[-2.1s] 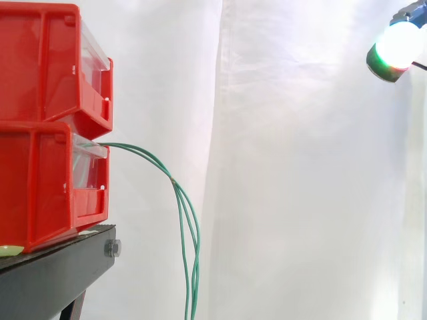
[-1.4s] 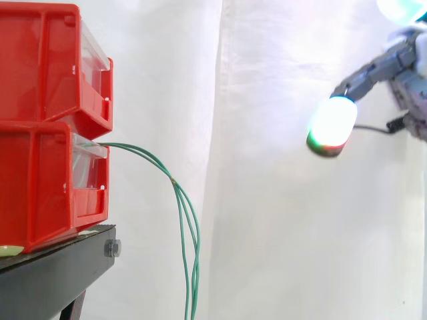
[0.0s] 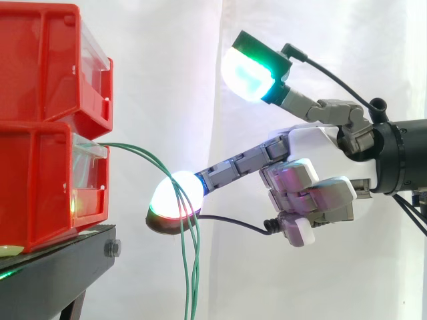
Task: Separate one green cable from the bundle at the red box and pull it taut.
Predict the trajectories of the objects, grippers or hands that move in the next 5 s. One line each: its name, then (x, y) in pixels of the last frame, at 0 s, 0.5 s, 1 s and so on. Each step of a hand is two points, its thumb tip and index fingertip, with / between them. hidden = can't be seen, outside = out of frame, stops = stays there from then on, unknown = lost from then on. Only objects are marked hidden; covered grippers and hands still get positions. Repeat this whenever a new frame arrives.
green cable bundle: (183, 197) (180, 197) (182, 192) (188, 185) (194, 179) (230, 170) (238, 167) (231, 173) (223, 179) (225, 177) (224, 181)
five-fingered robot hand: (239, 79)/(169, 201) (233, 67)/(156, 202) (234, 56)/(152, 194) (239, 47)/(155, 182) (245, 39)/(159, 169) (261, 40)/(186, 161) (260, 41)/(193, 158) (257, 55)/(195, 174) (253, 69)/(195, 189) (252, 71)/(191, 179) (243, 88)/(193, 187)

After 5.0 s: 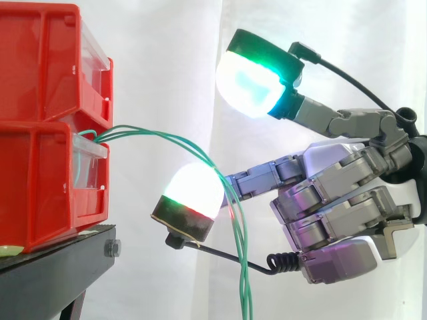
green cable bundle: (224, 181) (248, 180) (247, 184) (240, 194) (244, 194) (238, 192) (245, 188) (250, 180) (254, 177) (258, 175) (263, 174)
five-fingered robot hand: (243, 88)/(193, 187) (250, 107)/(214, 189) (253, 120)/(220, 199) (257, 153)/(229, 228) (258, 153)/(236, 232) (240, 119)/(227, 227) (240, 125)/(231, 217) (242, 124)/(226, 196) (250, 128)/(226, 186) (256, 129)/(228, 182) (253, 126)/(230, 178)

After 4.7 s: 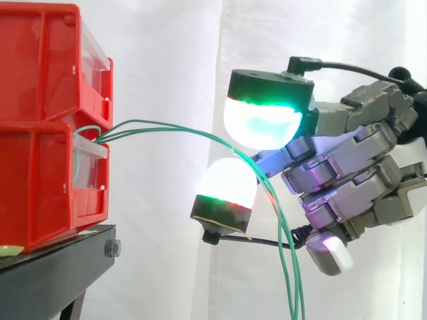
green cable bundle: (260, 174) (265, 174) (270, 174) (279, 170) (286, 165) (291, 171) (293, 172) (293, 169) (293, 167) (294, 152) (301, 144)
five-fingered robot hand: (257, 127)/(229, 180) (250, 126)/(231, 177) (245, 124)/(233, 173) (246, 121)/(234, 164) (252, 116)/(236, 155) (243, 98)/(251, 168) (257, 114)/(255, 171) (270, 121)/(254, 167) (255, 110)/(252, 162) (251, 97)/(246, 141) (244, 69)/(246, 129)

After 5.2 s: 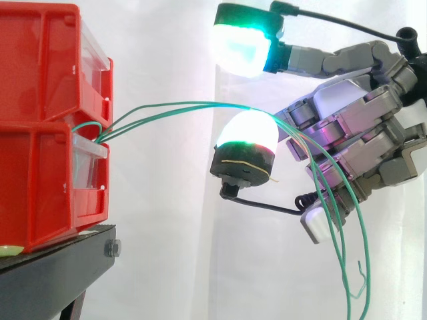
green cable bundle: (304, 145) (304, 145) (298, 151) (296, 151) (295, 145) (296, 142) (297, 140) (293, 143) (290, 145) (298, 145) (299, 145)
five-fingered robot hand: (237, 53)/(249, 129) (257, 92)/(247, 131) (250, 79)/(249, 141) (251, 95)/(247, 142) (260, 100)/(245, 136) (257, 97)/(244, 133) (252, 93)/(242, 131) (253, 78)/(241, 133) (240, 86)/(239, 133) (246, 92)/(240, 131) (249, 94)/(241, 131)

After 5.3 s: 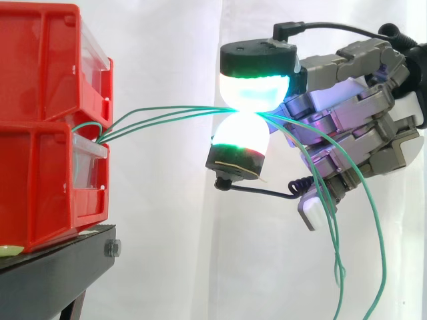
green cable bundle: (300, 145) (303, 143) (297, 145) (296, 139) (296, 133) (297, 134) (296, 135) (293, 137) (287, 141) (291, 142) (292, 143)
five-fingered robot hand: (251, 95)/(242, 131) (253, 102)/(245, 137) (238, 61)/(248, 136) (238, 73)/(243, 128) (238, 85)/(238, 121) (236, 73)/(242, 122) (233, 65)/(241, 123) (250, 94)/(240, 126) (253, 85)/(241, 131) (239, 69)/(240, 131) (250, 97)/(240, 132)

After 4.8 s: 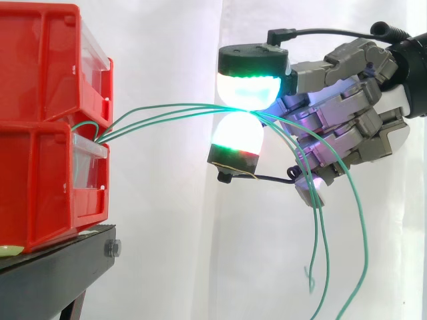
green cable bundle: (293, 142) (290, 144) (295, 141) (297, 140) (304, 139) (302, 141) (298, 142) (299, 141) (301, 140) (257, 158) (201, 180)
five-fingered robot hand: (244, 93)/(239, 131) (258, 103)/(242, 133) (238, 49)/(246, 132) (244, 89)/(244, 129) (245, 95)/(245, 131) (240, 86)/(246, 133) (231, 69)/(247, 133) (243, 88)/(245, 132) (259, 75)/(250, 129) (257, 70)/(246, 148) (251, 70)/(240, 173)

